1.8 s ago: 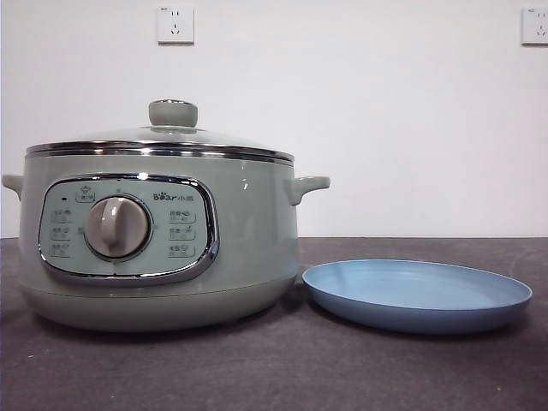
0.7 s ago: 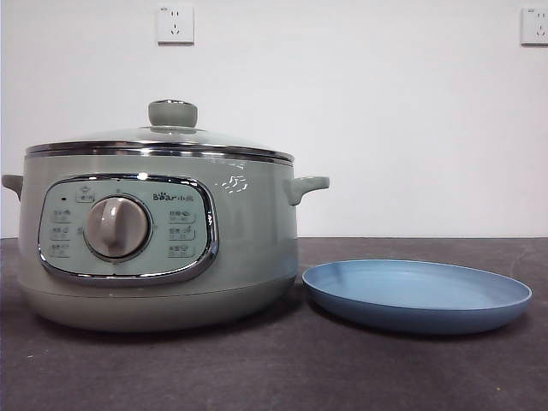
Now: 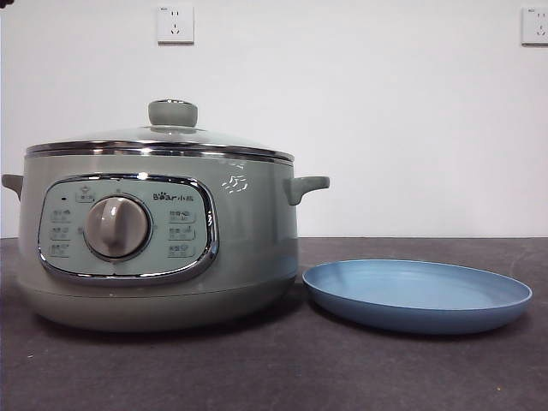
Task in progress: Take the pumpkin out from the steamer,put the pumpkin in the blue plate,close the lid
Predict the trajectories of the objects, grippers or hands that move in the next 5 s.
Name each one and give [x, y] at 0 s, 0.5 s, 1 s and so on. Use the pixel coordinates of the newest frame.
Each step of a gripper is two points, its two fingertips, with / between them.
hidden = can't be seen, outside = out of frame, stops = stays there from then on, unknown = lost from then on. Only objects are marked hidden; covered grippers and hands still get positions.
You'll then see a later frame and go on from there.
glass steamer lid: [160, 137] [160, 137] [160, 137] [160, 137] [160, 137] [160, 137] [141, 76] hidden hidden hidden hidden
left gripper: [3, 7]/[13, 2] [48, 19]/[73, 1] [96, 41]/[136, 13] [148, 97]/[194, 75] [159, 130]/[205, 120] [161, 129]/[201, 123] [139, 58]/[179, 48] outside outside outside outside
right gripper: outside outside outside outside outside outside outside outside [228, 21]/[288, 54] [127, 124]/[206, 145] [126, 205]/[196, 218]

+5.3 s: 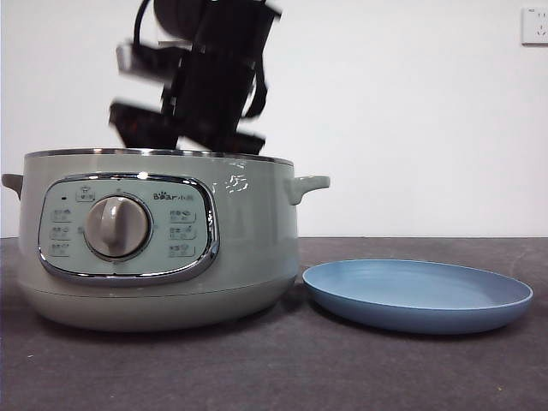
glass steamer lid: hidden hidden hidden hidden hidden hidden [132, 83] [155, 130] [158, 137] stops
orange pumpkin: hidden [405, 56] [480, 88] [430, 212] [422, 273] stops
left gripper: outside outside outside outside outside outside [155, 111]/[196, 107] [156, 118]/[197, 114] [154, 124]/[195, 119] [134, 104]/[181, 96] outside
right gripper: [130, 204]/[197, 216] [371, 70]/[443, 51] [440, 102]/[523, 87] [392, 221]/[471, 218] [382, 277]/[462, 272] [375, 202]/[458, 209] [390, 73]/[474, 93] [401, 39]/[484, 62] [401, 40]/[485, 63] [411, 41]/[482, 62] [464, 33]/[475, 38]

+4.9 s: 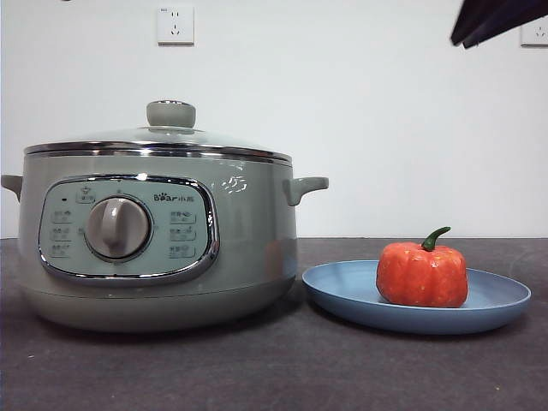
left gripper: outside [6, 36]/[13, 28] [9, 46]/[17, 39] outside outside outside outside outside outside outside outside
right gripper: [453, 42]/[466, 47] [498, 7]/[502, 12] [502, 9]/[505, 15] [502, 9]/[505, 15] [502, 9]/[505, 15] [502, 9]/[505, 15] [502, 10]/[506, 16] [503, 13]/[507, 20] [503, 15]/[508, 21] outside outside

